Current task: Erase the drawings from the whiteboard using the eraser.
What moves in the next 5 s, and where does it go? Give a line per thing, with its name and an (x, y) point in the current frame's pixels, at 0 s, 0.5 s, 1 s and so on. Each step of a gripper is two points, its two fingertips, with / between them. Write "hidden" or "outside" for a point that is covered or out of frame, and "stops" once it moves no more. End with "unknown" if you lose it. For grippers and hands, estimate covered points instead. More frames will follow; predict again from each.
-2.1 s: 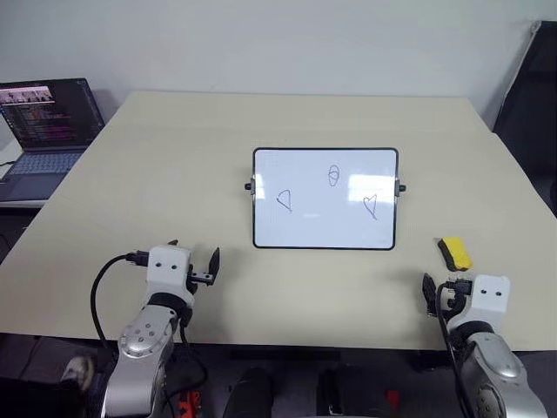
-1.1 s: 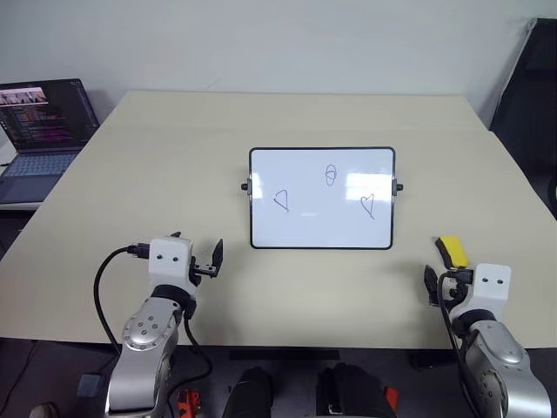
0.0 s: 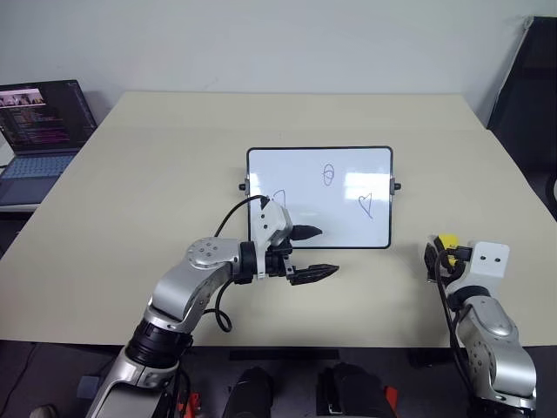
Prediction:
yellow and black eraser: (453, 253) (450, 251) (447, 248) (445, 246) (446, 246) (449, 244) (438, 231) (409, 209) (386, 199) (381, 211) (375, 215)
left gripper: (322, 232)/(339, 267) (330, 233)/(345, 271) (335, 234)/(349, 273) (338, 232)/(352, 272) (340, 232)/(354, 271) (336, 230)/(351, 269) (326, 217)/(343, 253) (312, 202)/(332, 235) (312, 199)/(332, 231) (312, 195)/(332, 228) (313, 192)/(332, 226)
right gripper: (428, 243)/(474, 242) (427, 241)/(471, 240) (429, 237)/(470, 237) (429, 235)/(469, 234) (431, 233)/(466, 234) (434, 231)/(458, 232) (423, 220)/(448, 224) (395, 200)/(420, 207) (373, 193)/(397, 196) (368, 207)/(392, 207) (363, 212)/(386, 211)

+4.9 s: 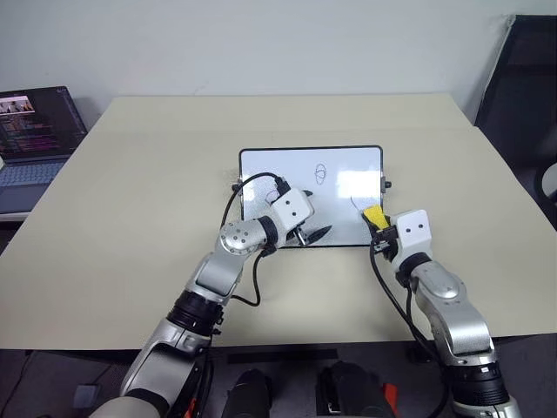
yellow and black eraser: (377, 220) (369, 195) (355, 201) (352, 205) (377, 226) (377, 225) (354, 195) (328, 165) (328, 173) (338, 190) (331, 172)
left gripper: (312, 192)/(332, 226) (314, 192)/(334, 226) (313, 194)/(332, 226) (310, 193)/(330, 225) (310, 192)/(330, 225) (309, 192)/(330, 224) (291, 188)/(315, 218) (276, 185)/(302, 212) (277, 183)/(303, 211) (279, 181)/(305, 209) (283, 183)/(308, 211)
right gripper: (365, 218)/(387, 216) (356, 191)/(380, 191) (343, 198)/(366, 197) (340, 203)/(363, 200) (365, 227)/(387, 221) (366, 226)/(388, 220) (342, 195)/(364, 190) (317, 166)/(339, 161) (318, 175)/(339, 170) (327, 192)/(348, 185) (319, 172)/(341, 167)

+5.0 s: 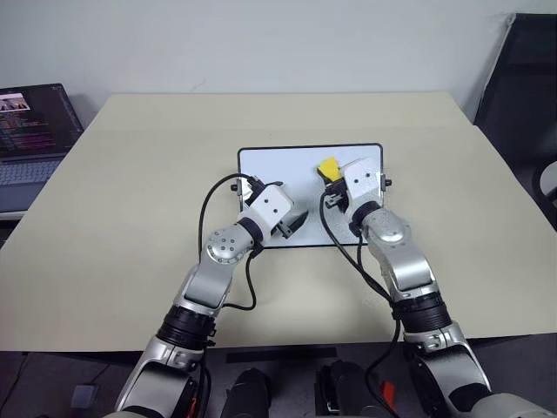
yellow and black eraser: (331, 172) (325, 190) (338, 195) (352, 199) (329, 185) (285, 187) (285, 203) (294, 215) (288, 198) (283, 193) (291, 210)
left gripper: (283, 183)/(308, 211) (282, 182)/(308, 210) (271, 191)/(299, 217) (259, 200)/(291, 225) (229, 216)/(264, 235) (230, 218)/(265, 237) (228, 215)/(262, 234) (228, 211)/(263, 231) (229, 206)/(264, 227) stops
right gripper: (319, 172)/(341, 167) (314, 192)/(335, 185) (327, 195)/(349, 189) (340, 199)/(362, 194) (318, 186)/(339, 180) (273, 191)/(294, 181) (276, 207)/(295, 196) (286, 220)/(303, 208) (280, 203)/(297, 191) (276, 199)/(291, 187) (285, 215)/(300, 202)

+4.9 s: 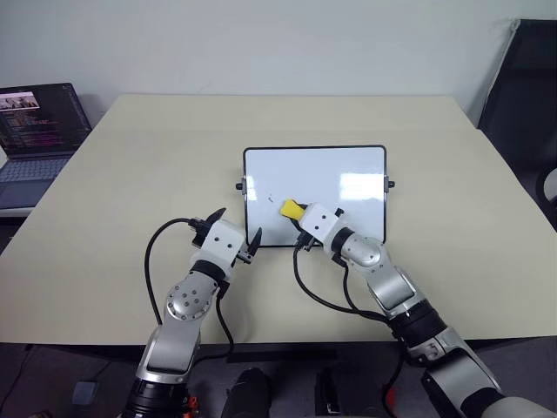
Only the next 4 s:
yellow and black eraser: (295, 213) (277, 195) (281, 208) (306, 201) (367, 203) (431, 218) (440, 235) (437, 244) (437, 245)
left gripper: (225, 208)/(260, 227) (227, 204)/(262, 224) (226, 204)/(261, 224) (226, 207)/(261, 227) (274, 210)/(304, 236) (311, 231)/(329, 266) (327, 235)/(336, 274) (335, 244)/(343, 284) (333, 242)/(342, 281)
right gripper: (288, 219)/(304, 206) (271, 202)/(286, 188) (275, 215)/(290, 201) (296, 206)/(314, 194) (352, 201)/(377, 196) (416, 213)/(442, 211) (426, 229)/(452, 225) (423, 237)/(449, 235) (421, 236)/(457, 233)

